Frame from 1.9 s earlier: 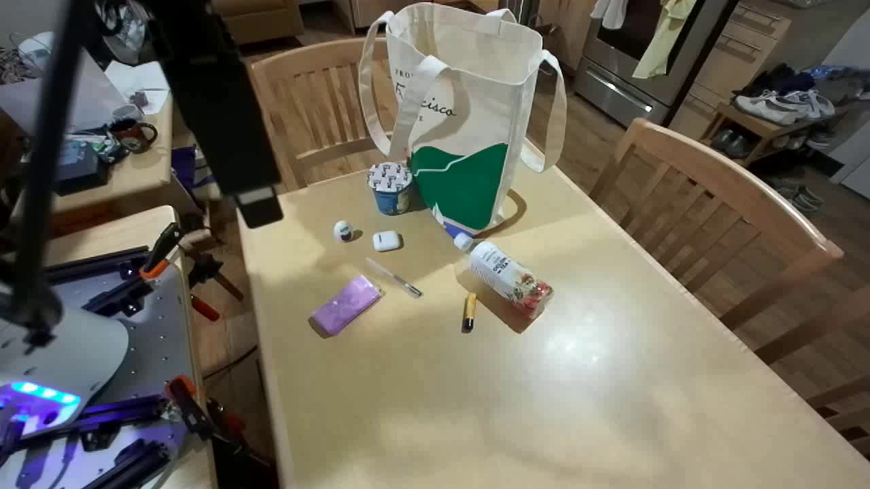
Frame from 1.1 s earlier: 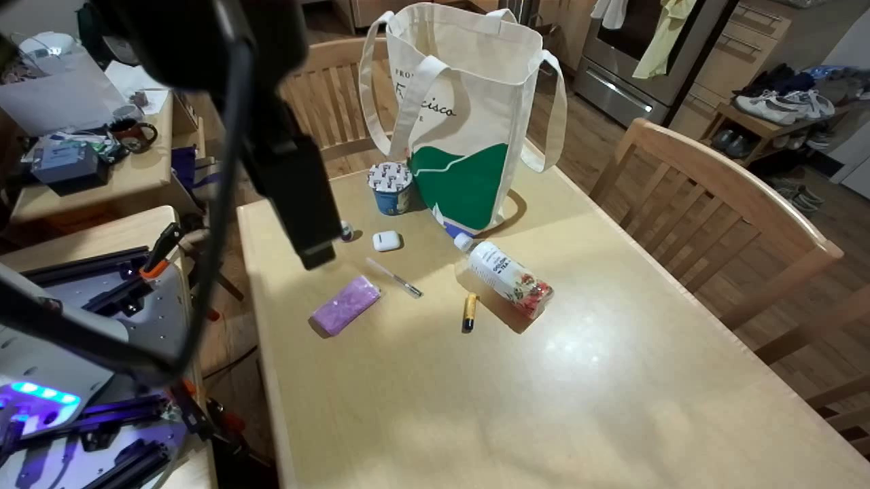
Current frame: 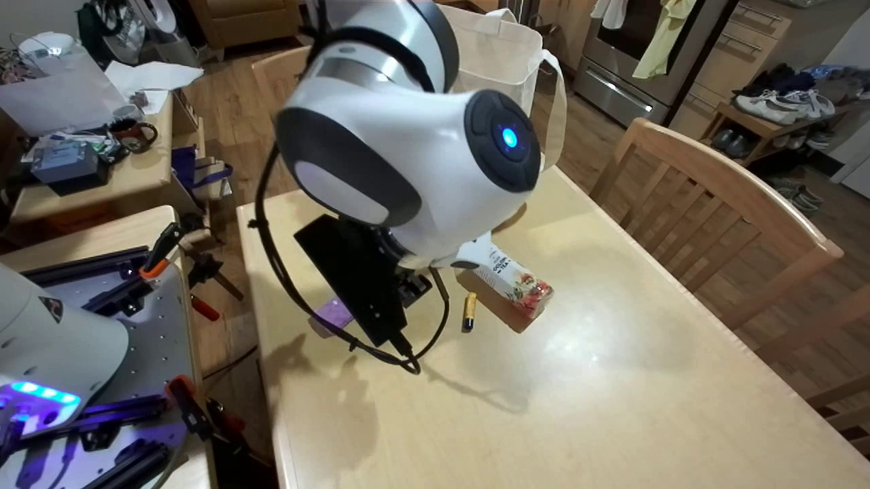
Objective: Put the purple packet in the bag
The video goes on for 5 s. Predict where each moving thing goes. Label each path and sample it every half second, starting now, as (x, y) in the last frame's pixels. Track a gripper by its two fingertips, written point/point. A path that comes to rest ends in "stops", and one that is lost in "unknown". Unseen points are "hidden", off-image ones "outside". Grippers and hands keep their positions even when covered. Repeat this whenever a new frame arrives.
purple packet: (345, 304) (345, 304) (345, 304) (345, 304) (345, 304) (338, 303) (326, 308) (320, 313) stops
gripper: (385, 290)/(351, 243) (405, 321)/(379, 275) (398, 320)/(370, 274) (395, 318)/(372, 279) (390, 321)/(371, 288) (383, 304)/(367, 274) (351, 292)/(341, 260) (317, 288)/(302, 258) (319, 280)/(298, 252) (311, 290)/(295, 260) (317, 279)/(299, 252)

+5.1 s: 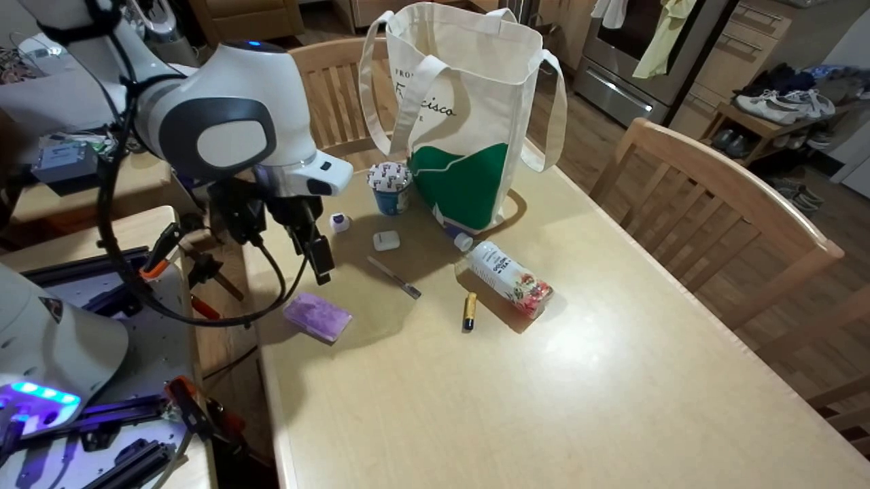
purple packet: (317, 316) (317, 316) (317, 316) (317, 316) (317, 316) (317, 316) (317, 319) (320, 318) (317, 312) (311, 317) (295, 324)
gripper: (322, 282)/(303, 254) (316, 297)/(315, 259) (311, 302)/(320, 263) (277, 312)/(306, 276) (271, 310)/(306, 285) (266, 315)/(306, 287) (267, 330)/(306, 300) (286, 334)/(309, 308) (293, 319)/(298, 311) (288, 324)/(290, 319) (267, 347)/(269, 342)

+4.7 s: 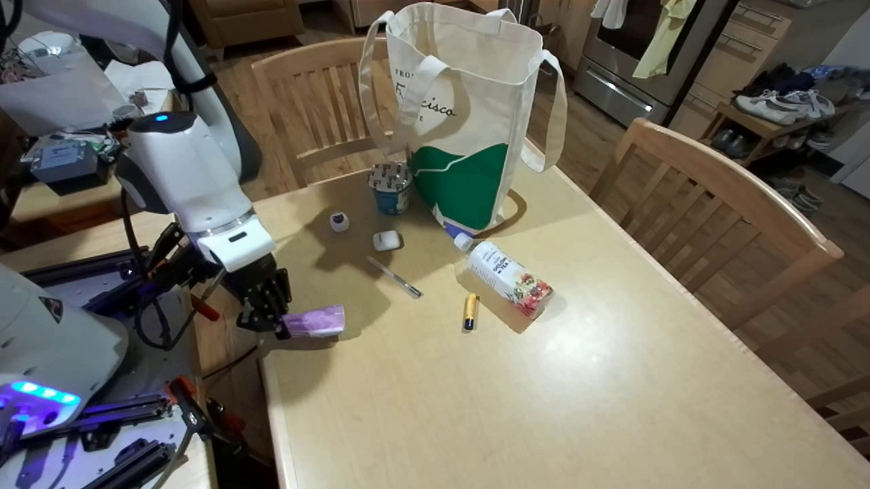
purple packet: (309, 323) (285, 324) (295, 311) (359, 227) (386, 163) hidden hidden hidden hidden hidden hidden
gripper: (285, 336)/(287, 331) (257, 341)/(259, 336) (269, 330)/(271, 326) (357, 276)/(358, 274) (371, 196)/(371, 195) (383, 87)/(383, 90) outside outside outside outside (489, 16)/(483, 20)

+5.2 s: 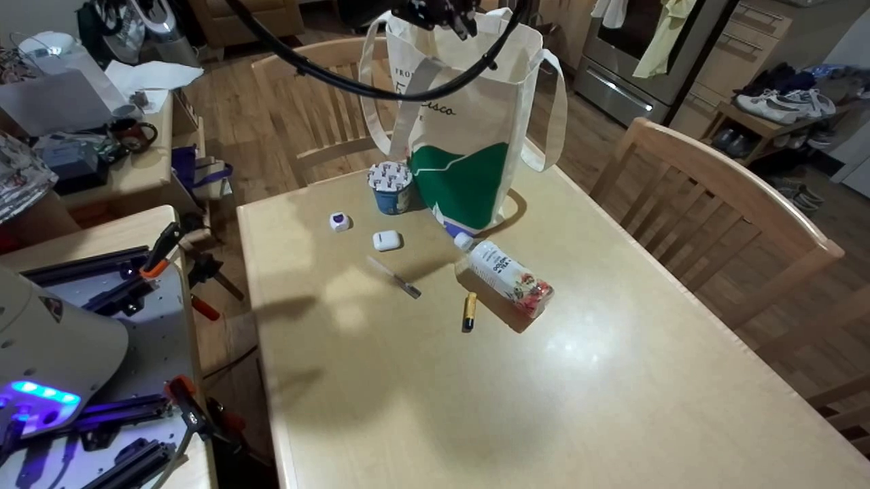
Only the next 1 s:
gripper: (472, 33)/(465, 36) (484, 49)/(478, 53) (510, 28)/(488, 48)

